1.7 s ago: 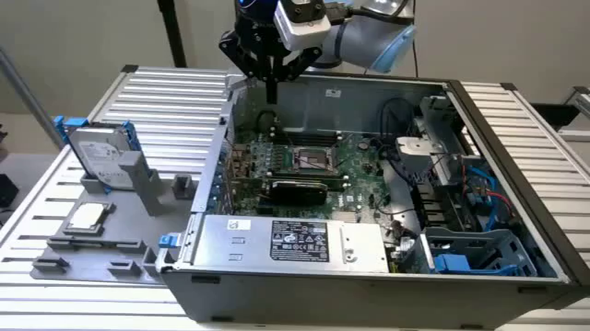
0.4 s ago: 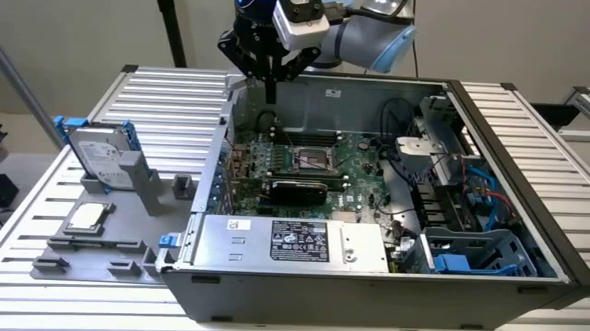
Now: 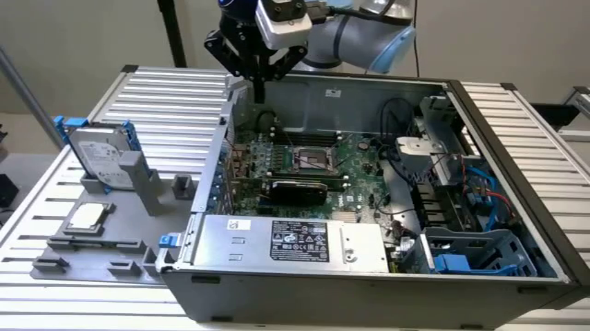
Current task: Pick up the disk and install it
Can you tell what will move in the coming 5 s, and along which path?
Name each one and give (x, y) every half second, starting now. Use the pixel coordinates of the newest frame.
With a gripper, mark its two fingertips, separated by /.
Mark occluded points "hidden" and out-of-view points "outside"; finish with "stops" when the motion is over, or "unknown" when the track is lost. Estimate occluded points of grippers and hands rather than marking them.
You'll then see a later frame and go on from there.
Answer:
gripper: (259, 101)/(259, 101) (243, 100)/(243, 100) (227, 99)/(227, 99) (212, 98)/(212, 98) (196, 97)/(196, 97) (180, 96)/(180, 96) (164, 95)/(164, 95) (148, 94)/(148, 94) (132, 93)/(132, 93) (116, 93)/(116, 93) (101, 93)/(101, 93)

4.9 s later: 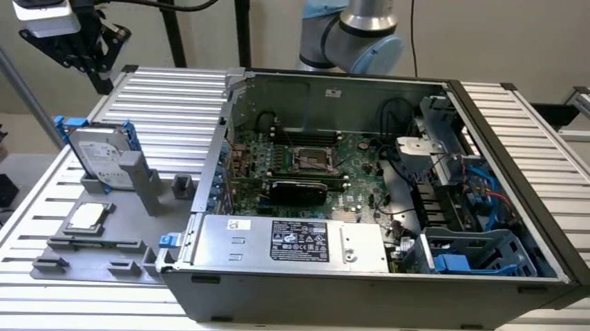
gripper: (104, 93)/(104, 93) (88, 93)/(88, 93) (74, 94)/(74, 94) (62, 97)/(62, 97) (60, 99)/(60, 99) (60, 99)/(60, 99) (60, 99)/(60, 99) (61, 99)/(61, 99) (66, 99)/(66, 99) stops

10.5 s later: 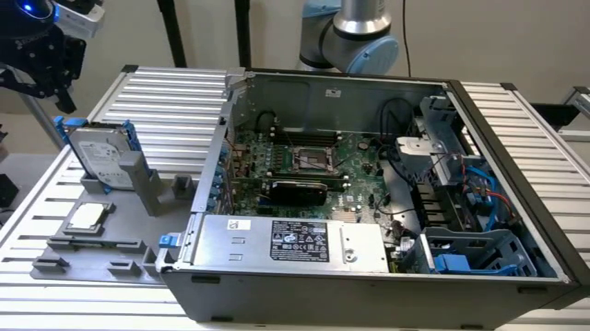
gripper: (66, 112)/(66, 112) (66, 113)/(66, 113) (66, 115)/(66, 115) (66, 115)/(66, 115) (67, 115)/(67, 115) (79, 92)/(46, 127) (80, 92)/(48, 127) (83, 95)/(52, 130) (86, 99)/(56, 134) (88, 103)/(59, 138) (89, 107)/(60, 142)

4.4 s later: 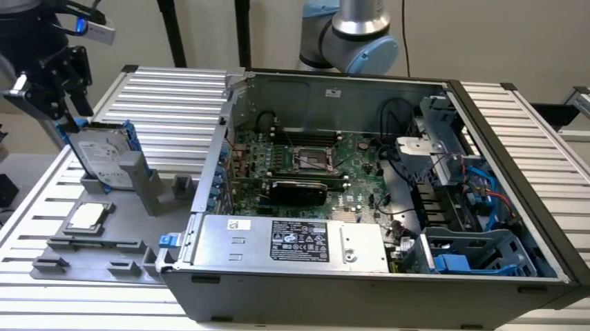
gripper: (87, 102)/(58, 137) (89, 106)/(60, 141) (90, 111)/(62, 146) (91, 115)/(64, 150) (93, 119)/(67, 154) (94, 121)/(69, 156) (94, 121)/(69, 156) (94, 122)/(69, 157) (94, 122)/(69, 157) (94, 122)/(69, 157) (85, 145)/(85, 145)

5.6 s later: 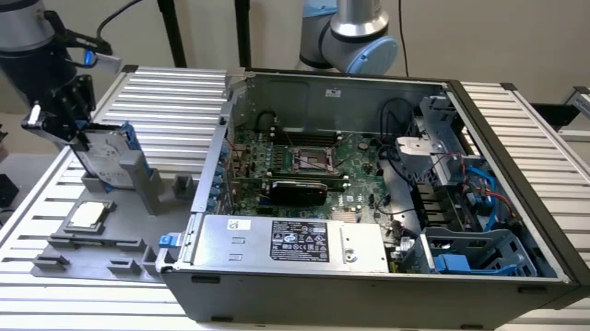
hard drive in blue caddy: (105, 156) (105, 157) (105, 157) (105, 157) (105, 157) (105, 154) (103, 148) (102, 139) (100, 129) (98, 117) (97, 105)
gripper: (84, 146)/(84, 146) (84, 147)/(84, 147) (84, 147)/(84, 147) (84, 147)/(84, 147) (84, 147)/(84, 147) (82, 145)/(82, 145) (77, 137)/(77, 137) (71, 127)/(71, 127) (65, 115)/(65, 115) (60, 103)/(60, 103) (62, 89)/(62, 89)

